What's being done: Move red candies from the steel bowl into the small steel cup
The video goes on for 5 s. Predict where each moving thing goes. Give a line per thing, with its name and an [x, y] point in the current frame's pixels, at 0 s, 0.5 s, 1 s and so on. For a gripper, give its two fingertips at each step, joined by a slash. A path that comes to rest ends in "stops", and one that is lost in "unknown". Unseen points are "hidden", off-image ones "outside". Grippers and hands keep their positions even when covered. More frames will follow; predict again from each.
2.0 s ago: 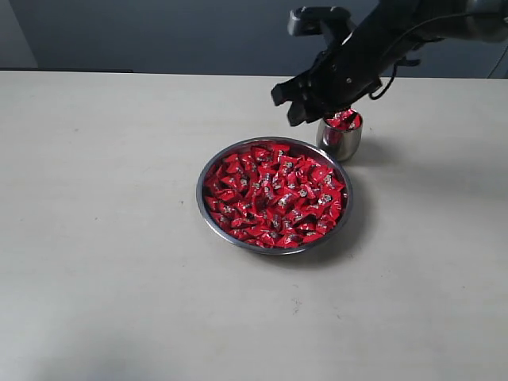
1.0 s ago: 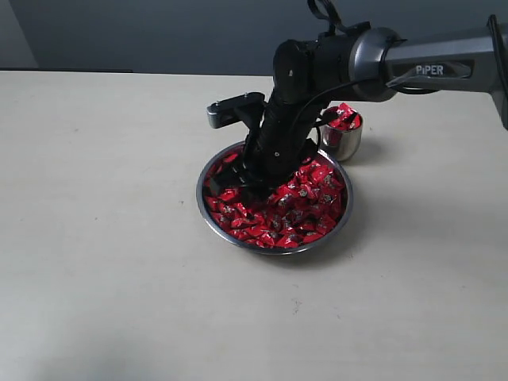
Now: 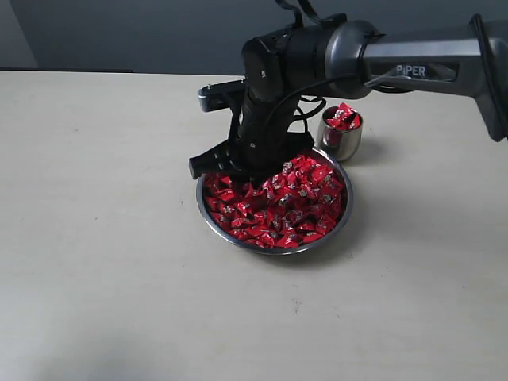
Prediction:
red wrapped candy: [259, 201] [260, 202] [263, 202] [292, 162] [321, 121] [350, 81] [350, 103] [350, 121] stops
robot's right gripper: [230, 193]/[249, 188] [244, 208]/[263, 202] [257, 203]/[258, 202] [268, 156]/[269, 155] [336, 113]/[337, 113] [352, 83]/[352, 83] [345, 106]/[345, 106] [346, 116]/[347, 116] [345, 116]/[345, 116] [346, 118]/[347, 118] [338, 120]/[355, 116]

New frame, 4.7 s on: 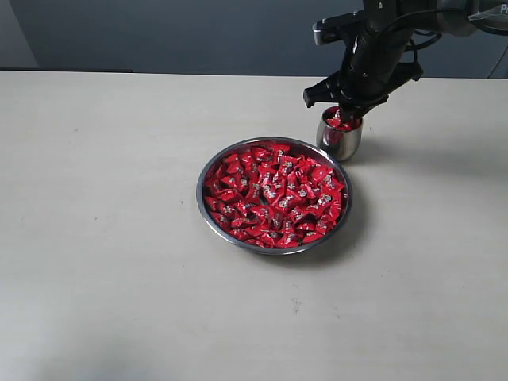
red wrapped candy: [260, 214] [260, 214] [260, 214] [260, 214] [260, 214] [260, 214] [260, 211] [261, 209] [305, 150] [348, 92] [338, 116]
robot's right gripper: [339, 120]/[353, 116] [339, 108]/[357, 104] [254, 144]/[271, 141] [236, 182]/[252, 177] [238, 195]/[254, 189] [237, 192]/[253, 187] [240, 203]/[255, 198] [244, 201]/[253, 198] [243, 173]/[253, 169] [333, 89]/[344, 87] [327, 108]/[337, 107]

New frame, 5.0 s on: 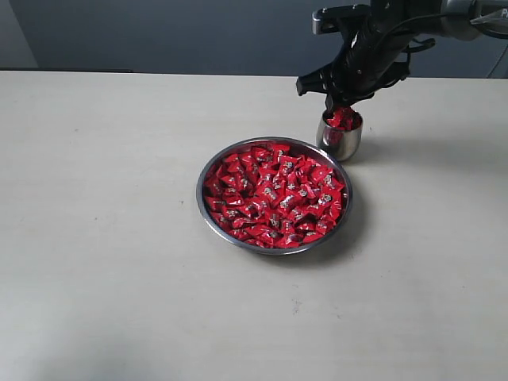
robot's right gripper: [327, 108]/[337, 107] [328, 108]/[338, 107] [327, 115]/[337, 113] [325, 116]/[339, 113] [324, 117]/[341, 113] [328, 105]/[346, 101] [344, 61]/[345, 61] [392, 28]/[392, 28] [452, 28]/[452, 28] outside outside

